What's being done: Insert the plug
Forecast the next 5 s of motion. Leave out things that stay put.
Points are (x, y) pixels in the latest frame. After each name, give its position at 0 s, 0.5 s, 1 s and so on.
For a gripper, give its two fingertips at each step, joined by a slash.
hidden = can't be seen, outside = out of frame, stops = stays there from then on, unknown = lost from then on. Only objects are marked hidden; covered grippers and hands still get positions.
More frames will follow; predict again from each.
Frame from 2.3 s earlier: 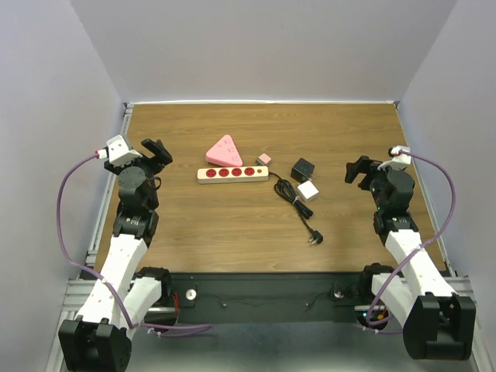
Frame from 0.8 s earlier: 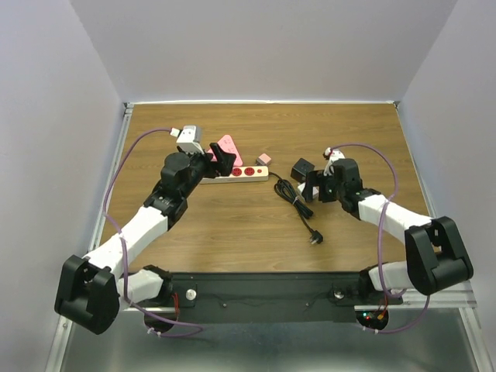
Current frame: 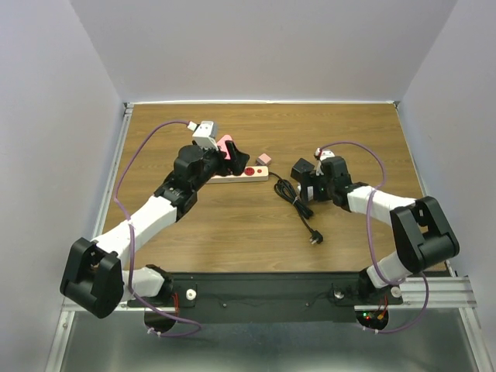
white charger plug: (308, 191) (301, 185) (286, 186) (274, 190) (274, 186) (261, 170) (238, 156) (236, 154) (248, 154) (259, 154) (261, 156)
robot's left gripper: (226, 153)/(248, 155) (232, 159)/(253, 163) (251, 172)/(268, 177) (261, 185)/(276, 189) (274, 190)/(279, 191) (267, 181)/(271, 182) (237, 156)/(241, 159) (228, 150)/(232, 155) (251, 155)/(254, 161) (256, 154)/(258, 159) (260, 156)/(261, 161)
robot's right gripper: (301, 193)/(323, 189) (302, 193)/(317, 189) (281, 202)/(293, 192) (270, 200)/(281, 188) (271, 198)/(282, 184) (271, 200)/(290, 180) (260, 175)/(279, 164) (262, 151)/(263, 141) (262, 156)/(259, 145) stops

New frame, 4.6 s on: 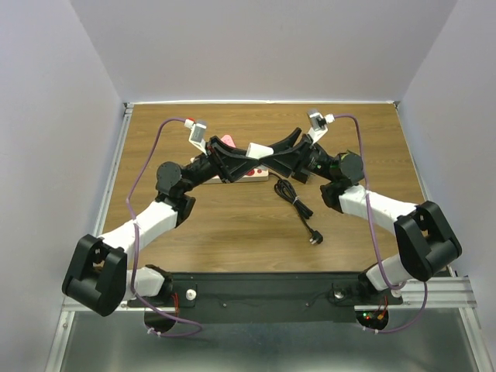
white charger plug: (260, 154) (261, 156) (268, 143) (261, 133) (257, 148) (256, 161) stops
robot's left gripper: (258, 155)/(260, 160) (260, 156)/(261, 161) (242, 153)/(251, 160) (204, 162)/(222, 158) (195, 169)/(213, 166) (197, 175)/(215, 172) stops
robot's right gripper: (260, 157)/(258, 149) (261, 153)/(260, 148) (270, 144)/(272, 138) (256, 120)/(262, 119) (253, 151)/(260, 151) (246, 155)/(253, 154) (250, 159)/(257, 158) (244, 161)/(251, 159) (246, 160)/(254, 158) stops

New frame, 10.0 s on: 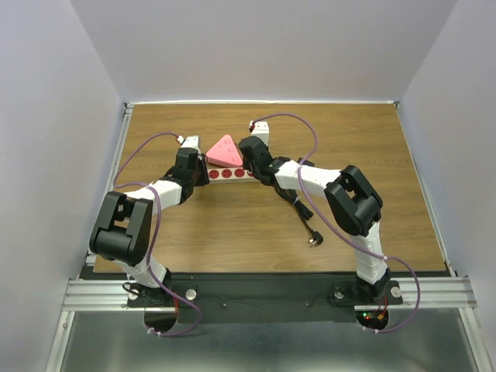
white power strip with red sockets: (236, 175) (236, 175) (236, 175) (236, 175) (236, 176) (238, 177) (241, 178) (242, 178) stops
bundled black power cord: (296, 205) (296, 205) (296, 205) (297, 206) (297, 206) (299, 210) (303, 215) stops
robot's left gripper: (201, 175)/(208, 175) (201, 175)/(208, 175) (201, 175)/(208, 175) (201, 176)/(208, 175) (202, 176)/(209, 175) (204, 174)/(211, 173) (206, 173)/(212, 172) (207, 172)/(213, 172) (207, 172)/(213, 172) (209, 176)/(224, 175) (212, 174)/(231, 173)
robot's right gripper: (252, 160)/(260, 159) (251, 159)/(259, 159) (249, 161)/(258, 160) (249, 162)/(258, 162) (250, 163)/(259, 163) (252, 164)/(261, 164) (254, 166)/(263, 166) (253, 180)/(271, 177) (250, 173)/(275, 169) (291, 158)/(318, 157) (294, 161)/(319, 162)

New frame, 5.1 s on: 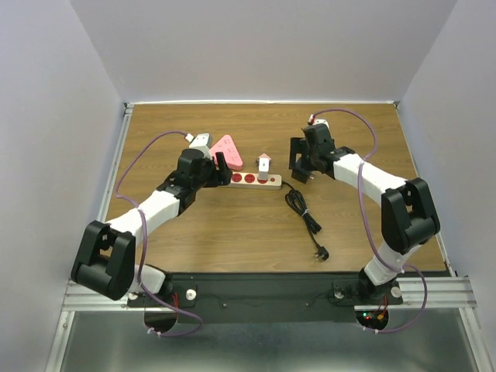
black cube adapter: (302, 170) (302, 170) (300, 171) (299, 171) (295, 173) (286, 156) (281, 166) (277, 175) (275, 177) (274, 179) (270, 184)
robot's left gripper: (214, 173)/(232, 173) (217, 181)/(235, 181) (218, 181)/(236, 181) (218, 182)/(236, 182) (219, 181)/(236, 181) (223, 174)/(239, 176) (241, 169)/(252, 182) (261, 174)/(270, 191) (271, 171)/(279, 188) (273, 174)/(280, 189) (263, 177)/(271, 191)
robot's right gripper: (294, 162)/(319, 163) (295, 168)/(318, 163) (291, 172)/(310, 162) (288, 176)/(305, 165) (289, 179)/(300, 172) (282, 160)/(291, 149) (284, 178)/(280, 163) (282, 188)/(274, 173) (282, 190)/(274, 175) (282, 193)/(274, 179) (275, 193)/(268, 180)

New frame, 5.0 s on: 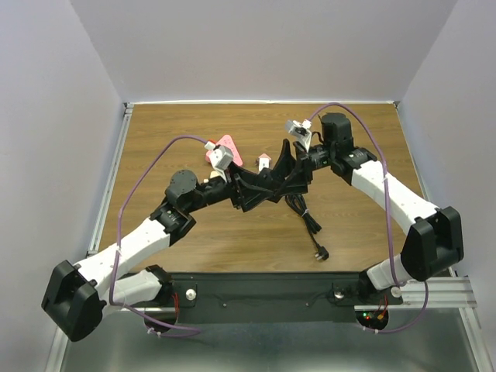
black cube adapter: (270, 184) (258, 181) (227, 168) (202, 162) (199, 162) (196, 162) (194, 163) (194, 179) (201, 183) (211, 187) (212, 184)
robot's left gripper: (262, 177)/(271, 191) (247, 175)/(258, 186) (215, 167)/(231, 167) (190, 163)/(207, 159) (186, 162)/(202, 157) (183, 158)/(199, 153) (181, 164)/(198, 159) (183, 181)/(199, 176) (190, 185)/(205, 180) (200, 188)/(215, 183) (201, 186)/(217, 181)
robot's right gripper: (275, 193)/(268, 180) (275, 180)/(273, 168) (270, 159)/(280, 152) (246, 141)/(258, 135) (227, 151)/(240, 145) (226, 169)/(240, 164) (213, 177)/(227, 172) (224, 161)/(240, 154) (279, 163)/(297, 160) (280, 188)/(297, 186) (283, 197)/(286, 197)

